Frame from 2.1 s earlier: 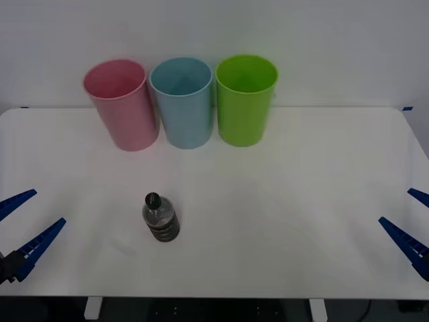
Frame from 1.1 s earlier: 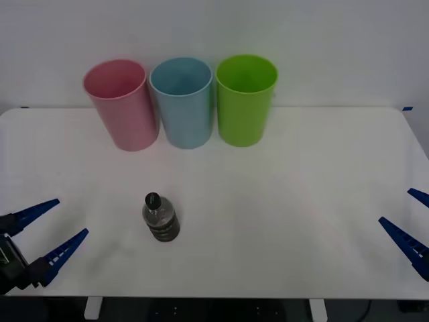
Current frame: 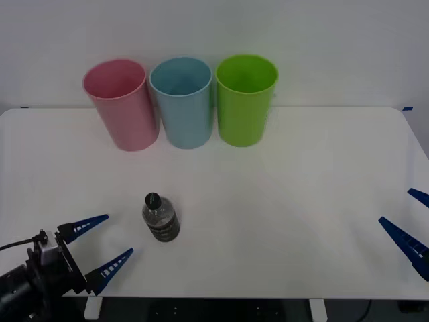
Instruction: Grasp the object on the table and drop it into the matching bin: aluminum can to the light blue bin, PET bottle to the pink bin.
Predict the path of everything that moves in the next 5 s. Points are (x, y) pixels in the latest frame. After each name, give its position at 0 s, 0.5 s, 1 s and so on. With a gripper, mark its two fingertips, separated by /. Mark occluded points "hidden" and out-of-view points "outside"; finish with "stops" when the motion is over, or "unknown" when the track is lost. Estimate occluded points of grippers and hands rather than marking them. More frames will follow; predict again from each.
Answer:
PET bottle with black cap: (161, 218) (161, 218) (161, 218) (161, 218) (161, 218) (160, 217) (157, 213) (147, 199) (130, 169) (113, 139) (89, 97)
robot's left gripper: (129, 247)/(106, 217) (149, 241)/(125, 212) (162, 234)/(138, 207) (173, 230)/(148, 203) (177, 226)/(153, 200) (173, 219)/(160, 205) (167, 214)/(163, 209) (157, 201)/(152, 196) (143, 173)/(138, 170) (128, 142)/(123, 139) (103, 96)/(97, 94)

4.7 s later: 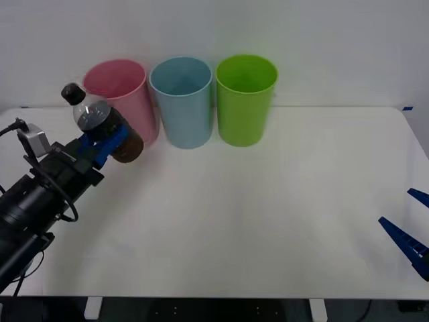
PET bottle with black cap: (105, 125) (80, 79) (80, 60) (82, 43) (90, 35) (93, 31) (114, 89) (130, 109) (133, 111) stops
robot's left gripper: (118, 123)/(113, 121) (92, 76)/(86, 75) (88, 55)/(82, 54) (92, 44)/(85, 43) (98, 33)/(91, 32) (101, 31)/(93, 30) (117, 33)/(81, 29) (117, 46)/(82, 43) (111, 69)/(77, 66) (112, 105)/(81, 96) (119, 148)/(91, 129)

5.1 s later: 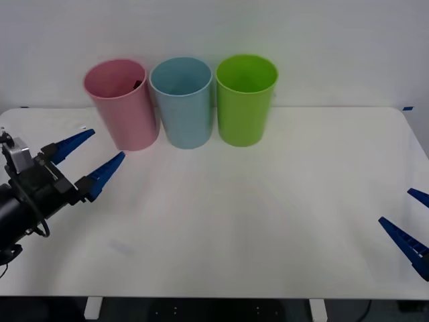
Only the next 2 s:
robot's left gripper: (120, 153)/(92, 132) (123, 191)/(97, 160) (121, 208)/(96, 173) (108, 212)/(82, 178) (102, 216)/(76, 181)

